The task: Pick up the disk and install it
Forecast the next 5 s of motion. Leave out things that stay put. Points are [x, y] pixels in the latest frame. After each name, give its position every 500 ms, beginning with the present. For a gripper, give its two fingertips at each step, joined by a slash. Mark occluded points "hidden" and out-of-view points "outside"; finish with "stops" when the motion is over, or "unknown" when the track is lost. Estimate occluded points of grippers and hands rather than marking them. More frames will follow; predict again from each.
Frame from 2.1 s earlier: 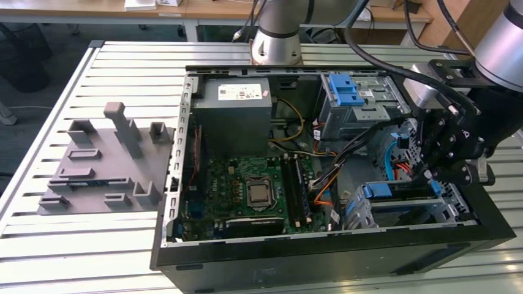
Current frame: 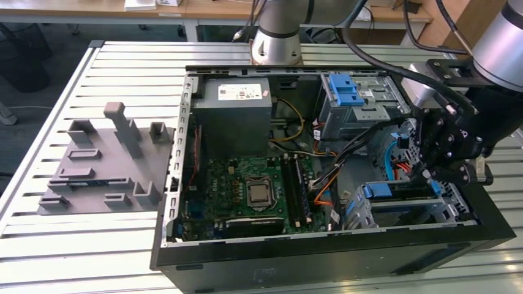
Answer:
gripper: [418, 178]/[418, 179] [415, 179]/[415, 179] [412, 179]/[413, 179] [413, 177]/[413, 178] [412, 176]/[413, 176] [409, 175]/[409, 176] [406, 175]/[406, 175] [406, 173]/[406, 174] [406, 171]/[406, 172] stops

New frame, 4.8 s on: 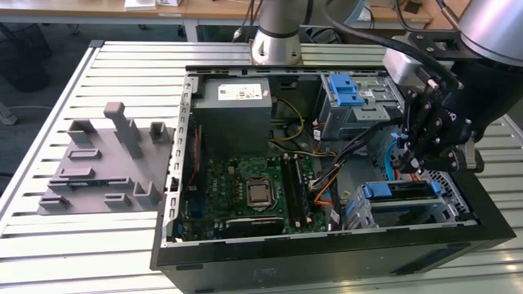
gripper: [406, 169]/[407, 169] [406, 167]/[406, 168] [404, 166]/[404, 166] [403, 163]/[403, 164] [402, 161]/[402, 161] [402, 158]/[402, 158] [403, 155]/[403, 155] [403, 151]/[403, 151] [402, 147]/[402, 147] [401, 144]/[402, 144] [401, 140]/[401, 141]

